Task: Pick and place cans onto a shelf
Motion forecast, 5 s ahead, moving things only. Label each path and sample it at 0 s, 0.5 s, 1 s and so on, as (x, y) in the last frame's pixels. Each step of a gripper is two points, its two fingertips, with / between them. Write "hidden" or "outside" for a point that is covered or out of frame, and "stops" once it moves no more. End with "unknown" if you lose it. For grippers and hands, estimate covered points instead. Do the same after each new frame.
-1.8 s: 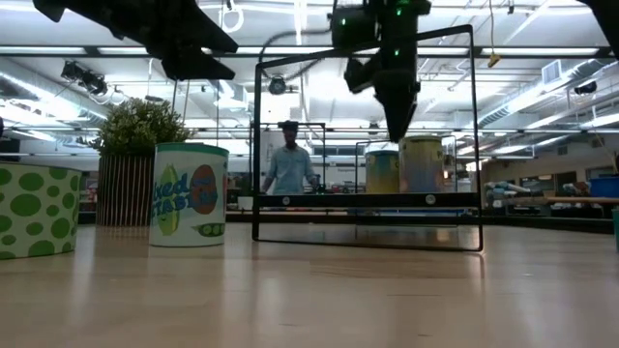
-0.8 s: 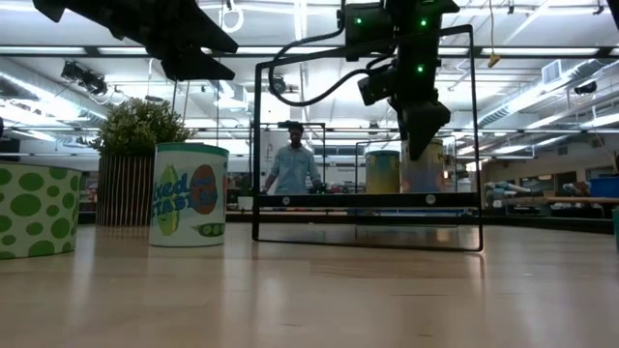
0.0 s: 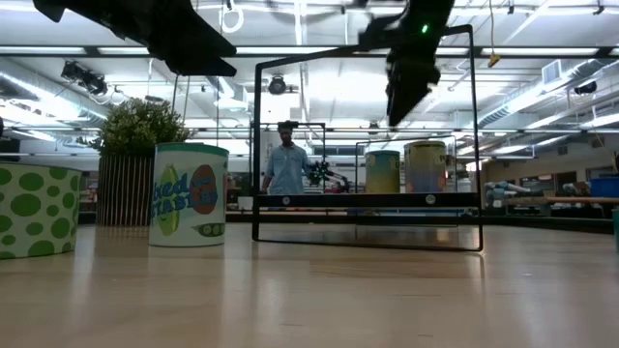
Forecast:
yellow and blue can: hidden hidden hidden (204, 193) (211, 193) (251, 181) (298, 166) (341, 157) (358, 168) (362, 168) (367, 168)
robot's left gripper: (236, 73)/(236, 53) (222, 98)/(221, 80) (161, 146)/(145, 144) (193, 182)/(172, 191) (212, 185)/(198, 189) (233, 181)/(229, 183) (286, 141)/(289, 139) (350, 148)/(352, 147) (363, 161)/(365, 164) (369, 149)/(364, 166) (379, 146)/(376, 157)
robot's right gripper: (394, 126)/(391, 115) (415, 76)/(414, 73) (420, 71)/(418, 69) (418, 68)/(416, 67) (418, 68)/(416, 67) (418, 68)/(416, 67) (418, 71)/(415, 68) (423, 73)/(419, 69) (426, 63)/(422, 61) stops

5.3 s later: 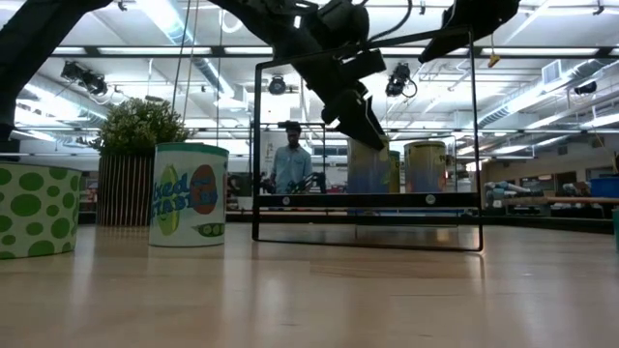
robot's left gripper: (385, 137)/(383, 147) (376, 128)/(368, 150) (375, 125)/(375, 146) (341, 68)/(335, 76) outside (29, 76)/outside outside outside outside outside (143, 57)/(137, 49)
robot's right gripper: (425, 60)/(421, 61) (423, 58)/(419, 59) (423, 58)/(419, 59) (426, 51)/(421, 56) (416, 37)/(413, 40) (416, 35)/(412, 39) (416, 35)/(411, 38) (416, 35)/(411, 38) (416, 35)/(411, 40) (415, 33)/(410, 38) (412, 31)/(408, 36)

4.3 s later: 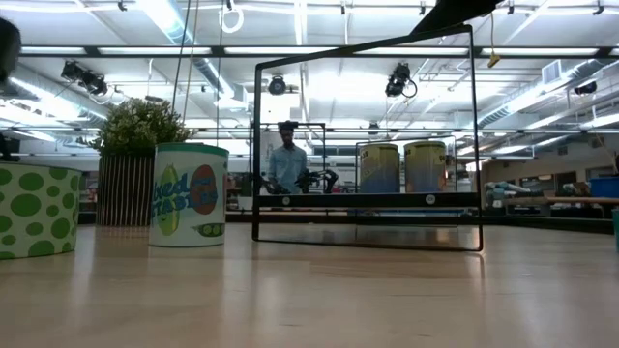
small red and white box: hidden hidden hidden (297, 113) (325, 141) (349, 166) (355, 175) (359, 180) stops
robot's left gripper: outside (51, 36)/(36, 14) (228, 93)/(225, 91) (305, 130)/(313, 121) (330, 164)/(342, 156) (346, 168)/(360, 161) (352, 174)/(362, 172) (343, 163)/(352, 168) (336, 149)/(342, 153) (294, 22)/outside (139, 43)/outside
robot's right gripper: (416, 35)/(410, 39) (414, 33)/(409, 38) (409, 35)/(407, 39) (406, 42)/(404, 47) (405, 42)/(405, 48) (406, 42)/(404, 48) (406, 42)/(404, 47) (405, 41)/(404, 47) (405, 40)/(403, 47) (405, 39)/(403, 47) (403, 35)/(401, 45)

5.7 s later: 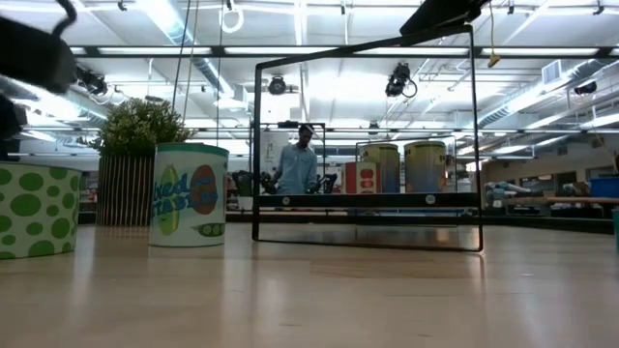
green dotted peas can: (21, 210) (21, 210) (137, 165) (253, 120) (352, 90) (386, 121) (408, 144) (410, 167) (411, 176) stops
robot's left gripper: outside (31, 232)/outside (93, 135)/(58, 105) (259, 24)/outside (354, 115)/(360, 99) (401, 145)/(410, 134) (403, 159)/(414, 149) (399, 173)/(411, 167) (392, 121)/(400, 114) (368, 97)/(370, 91) (337, 52)/(337, 48)
robot's right gripper: (403, 34)/(401, 45) (403, 34)/(401, 45) (403, 34)/(401, 45) (402, 42)/(402, 51) (418, 48)/(419, 55) (428, 55)/(429, 61) (431, 53)/(431, 59) (434, 45)/(432, 54) (438, 61)/(435, 69) (433, 94)/(423, 97) (423, 135)/(414, 124)

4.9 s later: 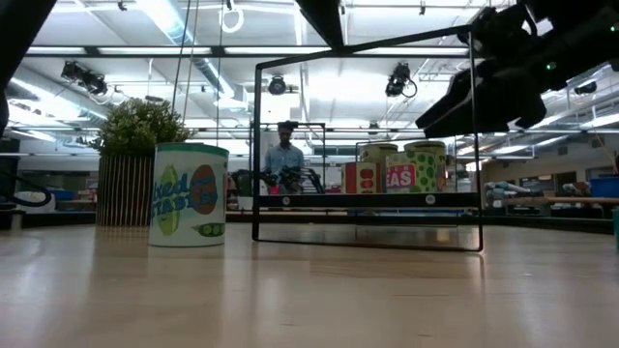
white mixed vegetables can: (189, 195) (189, 195) (189, 195) (189, 195) (189, 195) (189, 195) (189, 195) (189, 195) (184, 194) (223, 151) (281, 128)
robot's left gripper: (340, 56)/(340, 52) (323, 45)/(321, 44) (317, 39)/(313, 36) (298, 29)/(293, 25) (228, 40)/(219, 36) (113, 135)/(102, 137) (123, 202)/(106, 200) (183, 185)/(180, 185) (192, 196)/(192, 198) (205, 136)/(212, 131) (285, 123)/(295, 109)
robot's right gripper: (425, 133)/(417, 123) (414, 159)/(411, 135) (409, 159)/(415, 135) (414, 125)/(416, 107) (446, 93)/(433, 90) (484, 99)/(457, 106) (479, 101)/(454, 107) (475, 101)/(452, 106) (474, 100)/(452, 105) (473, 100)/(451, 105) (467, 103)/(447, 106)

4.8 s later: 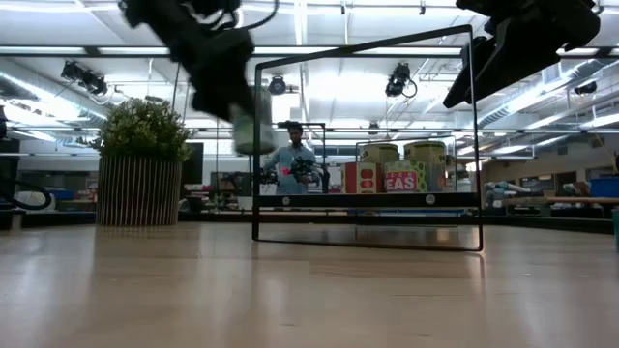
white mixed vegetables can: (252, 120) (325, 141) (342, 167) stops
teal tuna can: (617, 229) (617, 229) (617, 229) (617, 229) (617, 229) (617, 229) (617, 229) (613, 224) (570, 191) (446, 152) (405, 180)
robot's left gripper: (245, 130)/(256, 117) (322, 148)/(326, 138) (341, 169)/(347, 166) (334, 167)/(340, 174) (323, 134)/(327, 139) (304, 68)/(307, 55) (286, 39)/(284, 20) (279, 42)/(276, 23) (272, 26)/outside (261, 26)/outside (261, 27)/outside
robot's right gripper: (468, 101)/(448, 105) (467, 103)/(447, 106) (464, 100)/(444, 103) (463, 100)/(444, 103) (474, 103)/(450, 108) (593, 131)/(516, 144) outside/(580, 202) outside outside/(561, 186) (464, 158)/(438, 158) (427, 181)/(401, 175)

